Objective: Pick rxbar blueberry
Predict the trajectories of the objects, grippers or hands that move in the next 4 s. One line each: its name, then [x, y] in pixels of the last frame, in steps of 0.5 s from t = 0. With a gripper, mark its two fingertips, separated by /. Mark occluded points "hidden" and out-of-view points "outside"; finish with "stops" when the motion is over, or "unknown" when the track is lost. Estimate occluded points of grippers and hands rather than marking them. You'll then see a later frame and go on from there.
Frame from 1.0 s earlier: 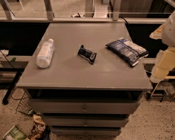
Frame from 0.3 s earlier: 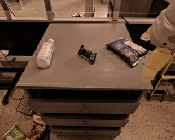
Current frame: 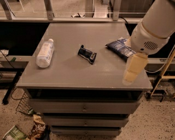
dark blue rxbar snack bar: [87, 55] [87, 55] [87, 55] [87, 55] [87, 55] [87, 55] [87, 55] [87, 54] [87, 51]
robot gripper: [126, 83]/[125, 43] [113, 85]/[114, 48] [107, 80]/[109, 46] [98, 72]/[103, 43] [91, 69]/[97, 43] [86, 68]/[93, 45] [83, 66]/[90, 47] [85, 59]/[89, 50] [85, 53]/[88, 47]

